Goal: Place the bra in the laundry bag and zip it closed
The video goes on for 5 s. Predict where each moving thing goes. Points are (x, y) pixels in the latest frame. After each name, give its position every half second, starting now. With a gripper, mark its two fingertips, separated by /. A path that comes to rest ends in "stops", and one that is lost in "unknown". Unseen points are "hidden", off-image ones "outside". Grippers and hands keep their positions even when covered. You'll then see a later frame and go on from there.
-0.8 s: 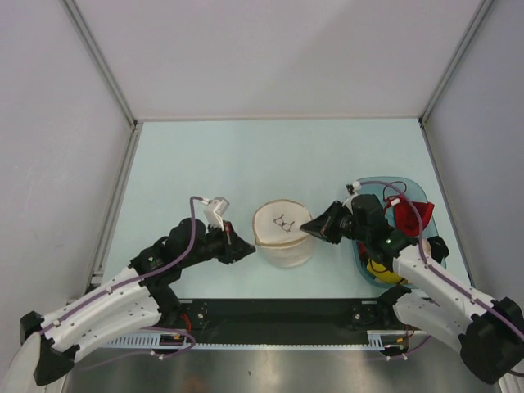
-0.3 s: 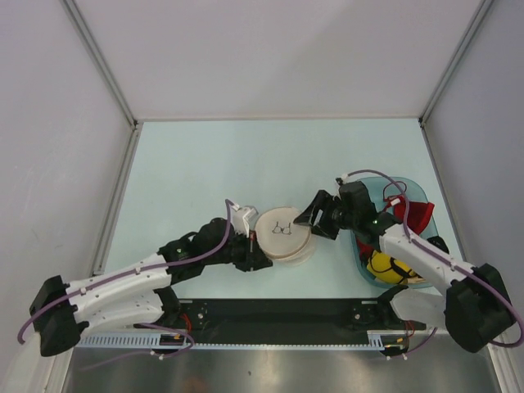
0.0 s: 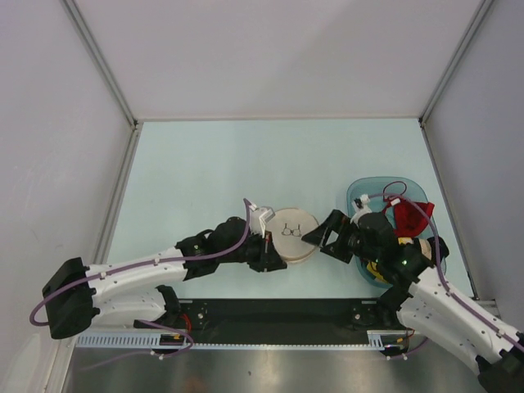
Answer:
round white mesh laundry bag: (292, 236) (294, 238) (289, 229) (274, 231) (278, 231) (278, 233) (277, 228) (268, 233) stops
robot's left gripper: (286, 265)/(286, 265) (291, 268)/(291, 268) (257, 242)/(257, 242) (272, 262)/(272, 262) (277, 261)/(277, 261) (279, 263)/(279, 263) (241, 237)/(241, 237) (268, 259)/(268, 259) (275, 261)/(275, 261) (242, 239)/(242, 239) (234, 242)/(256, 247)
robot's right gripper: (303, 239)/(320, 249) (298, 252)/(301, 255) (306, 231)/(306, 231) (284, 218)/(294, 223) (292, 242)/(309, 249) (286, 248)/(287, 248) (289, 232)/(289, 232) (290, 225)/(304, 231) (281, 241)/(293, 246) (291, 228)/(291, 228) (279, 237)/(304, 238)

